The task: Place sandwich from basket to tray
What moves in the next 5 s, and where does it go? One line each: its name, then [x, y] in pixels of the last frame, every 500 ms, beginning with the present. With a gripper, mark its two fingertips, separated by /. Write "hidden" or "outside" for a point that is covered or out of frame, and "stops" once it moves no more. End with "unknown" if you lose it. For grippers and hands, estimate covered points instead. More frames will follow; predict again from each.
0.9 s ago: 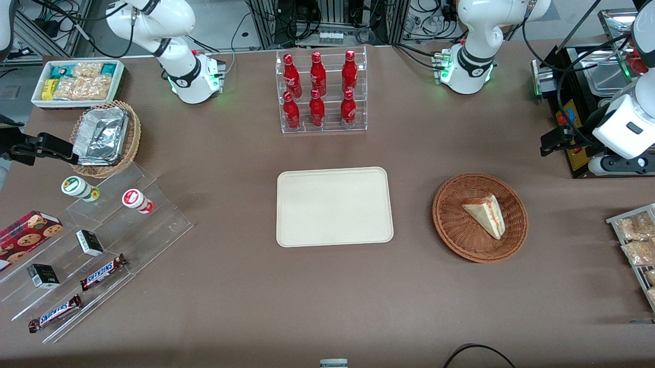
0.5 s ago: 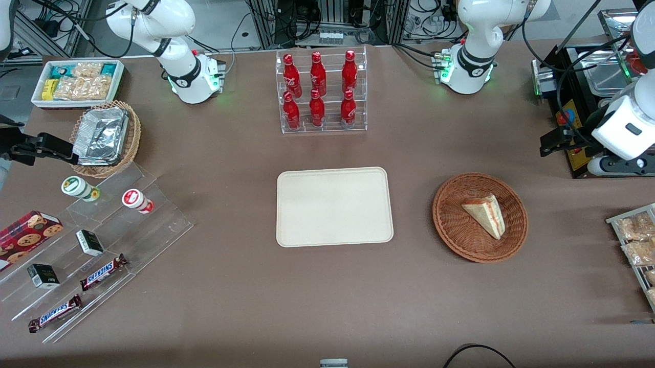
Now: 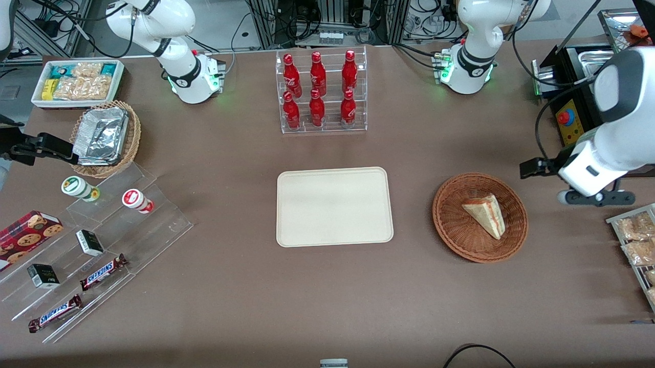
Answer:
triangular sandwich: [486, 215] [486, 215] [486, 215] [486, 215] [486, 215] [486, 215] [486, 215] [486, 215] [487, 215] [474, 212] [446, 207]
gripper: [523, 175]/[559, 176] [505, 192]/[537, 192] [500, 198]/[530, 192] [494, 206]/[517, 191] [488, 211]/[504, 190] [479, 212]/[495, 191] [479, 212]/[495, 192] [477, 215]/[494, 195] [480, 211]/[488, 202] [488, 206]/[492, 203] [446, 199]/[450, 196]

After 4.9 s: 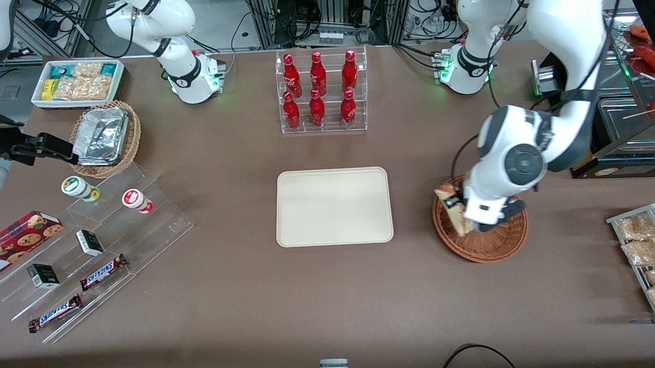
triangular sandwich: [454, 208] [407, 207] [360, 207] [337, 207] stops
gripper: [456, 200]/[461, 197] [394, 195]/[399, 194] [346, 192]/[351, 191] [332, 194]/[337, 193] [333, 196]/[337, 194] [326, 200]/[342, 195] [324, 205]/[351, 195] [349, 196]/[380, 187] [418, 197]/[452, 191] [472, 180]/[509, 178] [509, 159]/[547, 162]

